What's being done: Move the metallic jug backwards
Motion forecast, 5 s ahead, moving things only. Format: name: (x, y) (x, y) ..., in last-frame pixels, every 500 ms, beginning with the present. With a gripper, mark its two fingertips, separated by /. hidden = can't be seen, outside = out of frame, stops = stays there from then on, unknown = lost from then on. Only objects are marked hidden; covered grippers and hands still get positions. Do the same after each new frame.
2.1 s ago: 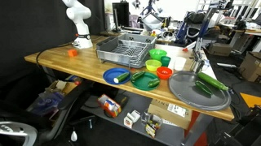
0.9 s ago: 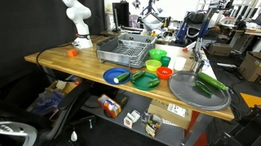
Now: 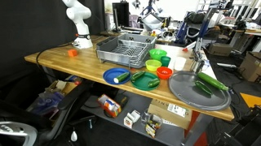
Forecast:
gripper: outside (259, 28)/(251, 31) (247, 37)/(241, 40) (247, 36)/(241, 39) (247, 36)/(241, 39) (235, 44)/(228, 47) (226, 54)/(218, 57) (224, 55)/(215, 58) (218, 57)/(210, 61) (216, 64)/(206, 68) (213, 63)/(204, 67)

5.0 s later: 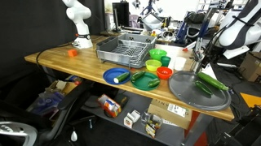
metallic jug: (197, 66) (197, 66) (197, 65) (196, 62) (193, 54) (188, 48) (182, 45) (178, 47) (175, 53) (174, 55) (173, 55)
gripper: (213, 63)/(204, 67) (209, 65)/(203, 68) (207, 66)/(205, 67) (206, 64)/(204, 65) (205, 54)/(203, 55) (196, 47)/(195, 48) (191, 44)/(189, 45) (185, 46)/(184, 47) (182, 52)/(181, 53) (181, 53)/(179, 54) (182, 51)/(177, 54)

